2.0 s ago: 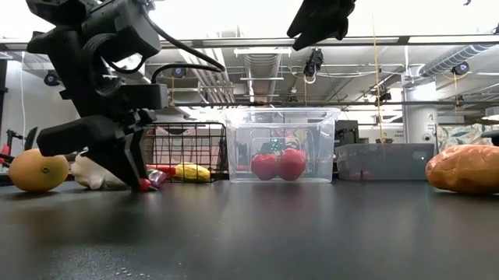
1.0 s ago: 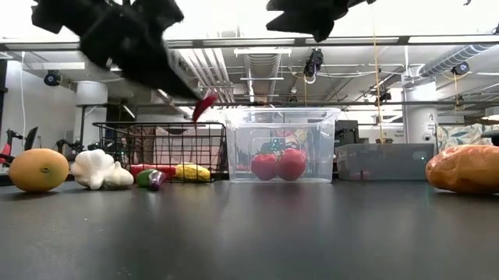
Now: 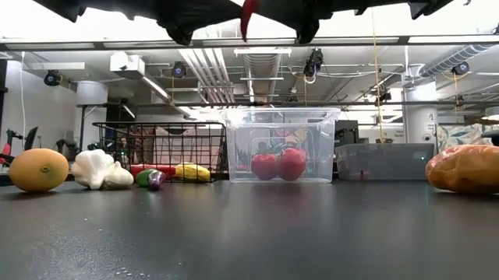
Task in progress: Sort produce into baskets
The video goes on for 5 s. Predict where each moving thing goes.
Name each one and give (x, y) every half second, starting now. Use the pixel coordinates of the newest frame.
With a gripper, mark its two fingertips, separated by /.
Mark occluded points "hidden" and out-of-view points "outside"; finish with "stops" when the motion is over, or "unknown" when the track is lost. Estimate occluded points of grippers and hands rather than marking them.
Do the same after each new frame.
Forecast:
red chili pepper: (247, 16) (246, 174) (212, 188) (212, 188) (213, 189) (227, 175) (283, 120) (323, 143) (362, 166) (378, 175) (378, 175)
left gripper: (243, 15)/(244, 9) (239, 36)/(240, 29) (211, 84)/(214, 80) (183, 78)/(186, 74) (166, 69)/(169, 65) (170, 78)/(174, 75) (173, 77)/(176, 73) (176, 74)/(179, 70) (179, 71)/(182, 67) (180, 70)/(183, 65) (181, 68)/(184, 63)
right gripper: (249, 0)/(249, 9) (251, 16)/(251, 24) (255, 87)/(258, 94) (221, 141)/(227, 147) (205, 178)/(215, 180) (224, 179)/(233, 178) (280, 120)/(288, 118) (317, 126)/(327, 123) (355, 133)/(365, 129) (360, 116)/(370, 114) (329, 75)/(336, 79)

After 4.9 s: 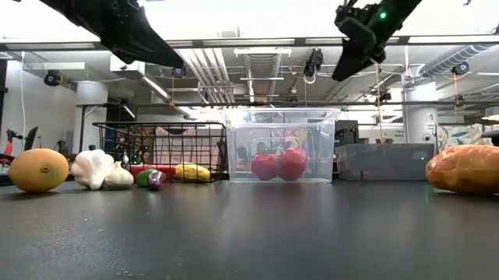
plastic-wrapped sweet potato: (470, 169) (470, 169) (470, 169) (470, 169) (470, 169) (470, 169) (470, 169) (470, 169) (468, 169) (464, 169) (460, 169)
left gripper: (181, 68)/(184, 63) (179, 68)/(182, 62) (157, 11)/(160, 10) (147, 30)/(150, 26) (147, 39)/(150, 33) (150, 38)/(153, 33) (150, 42)/(154, 36) (150, 43)/(153, 37) (151, 45)/(153, 39) stops
right gripper: (332, 78)/(339, 81) (316, 64)/(321, 72) (305, 30)/(302, 48) (273, 39)/(269, 59) (259, 61)/(255, 77) (260, 63)/(258, 83) (330, 70)/(334, 85) (414, 92)/(426, 96) (444, 115)/(460, 113) (447, 135)/(464, 130) (451, 154)/(468, 147)

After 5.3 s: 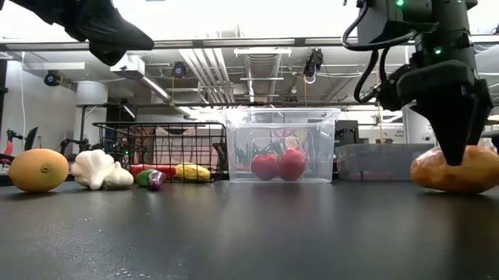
plastic-wrapped sweet potato: (457, 169) (380, 127) (295, 61) (237, 17) (237, 19) (237, 20) (238, 22) (223, 35) (186, 59) (158, 100) (153, 127)
left gripper: (151, 50)/(154, 44) (156, 57)/(159, 51) (178, 17)/(173, 0) (200, 0)/(196, 0) (216, 12)/(215, 0) (225, 17)/(225, 0) (228, 17)/(228, 0) (220, 27)/(227, 8) (187, 50)/(201, 44) (160, 94)/(175, 96) (156, 124)/(168, 128)
right gripper: (453, 166)/(470, 158) (378, 114)/(399, 121) (299, 45)/(313, 64) (240, 0)/(249, 27) (242, 0)/(251, 29) (244, 1)/(251, 31) (248, 1)/(252, 34) (262, 0)/(259, 31) (274, 14)/(274, 37) (279, 26)/(283, 46) (280, 28)/(284, 47)

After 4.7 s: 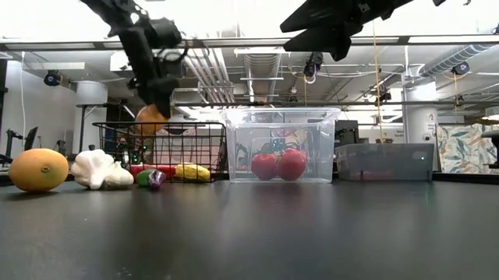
plastic-wrapped sweet potato: (152, 120) (154, 132) (163, 136) (162, 142) (158, 161) (157, 165) stops
left gripper: (154, 115)/(168, 118) (157, 130)/(167, 134) (167, 135)/(174, 140) (166, 142)/(172, 146) (167, 135)/(172, 140) (175, 94)/(183, 90) (155, 99)/(165, 94) (127, 117)/(138, 113) (95, 128)/(98, 122) (74, 118)/(77, 113) (71, 113)/(74, 108)
right gripper: (280, 28)/(284, 47) (280, 28)/(284, 47) (281, 29)/(284, 49) (283, 32)/(286, 51) (283, 33)/(286, 52) (284, 26)/(287, 46) (285, 24)/(288, 43) (287, 23)/(289, 42) (288, 22)/(289, 41) (290, 19)/(288, 39) (288, 17)/(287, 37)

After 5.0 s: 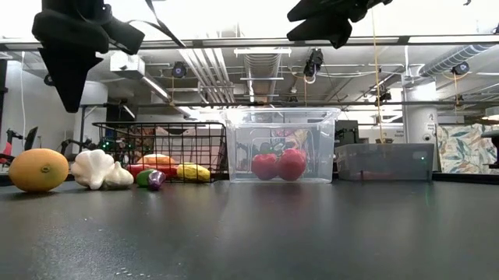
orange citrus fruit: (38, 170) (38, 170) (38, 170) (38, 170) (40, 170) (42, 166) (65, 138) (161, 53) (201, 70) (242, 87) (264, 105)
left gripper: (71, 113)/(74, 108) (64, 117)/(50, 108) (55, 132)/(43, 122) (44, 150)/(28, 148) (49, 170)/(28, 162) (51, 176)/(30, 164) (73, 148)/(52, 135) (169, 56)/(149, 51) (210, 74)/(190, 70) (251, 91)/(231, 89) (274, 109)/(253, 109)
right gripper: (288, 17)/(287, 37) (288, 17)/(287, 37) (288, 17)/(287, 37) (288, 17)/(287, 37) (288, 17)/(287, 37) (288, 17)/(287, 37) (289, 18)/(288, 37) (293, 14)/(291, 32) (298, 9)/(296, 20) (304, 3)/(302, 9) (308, 0)/(305, 2)

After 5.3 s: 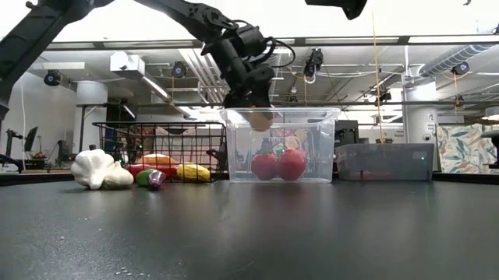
orange citrus fruit: (260, 117) (260, 121) (259, 122) (260, 122) (260, 121) (257, 138) (251, 166) stops
left gripper: (271, 120)/(249, 121) (271, 124)/(249, 125) (270, 124)/(247, 126) (271, 124)/(248, 126) (272, 124)/(249, 125) (273, 117)/(250, 120) (274, 106)/(253, 111) (272, 44)/(258, 57) (214, 46)/(204, 53) (176, 54)/(166, 72) (161, 64)/(154, 80)
right gripper: (308, 0)/(306, 2) (308, 0)/(306, 2) (308, 0)/(306, 2) (308, 0)/(306, 2) (308, 0)/(306, 2) (309, 0)/(307, 4) (310, 0)/(308, 8) (314, 0)/(313, 15) (318, 0)/(317, 0) (313, 0)/(312, 7) (314, 9)/(315, 32)

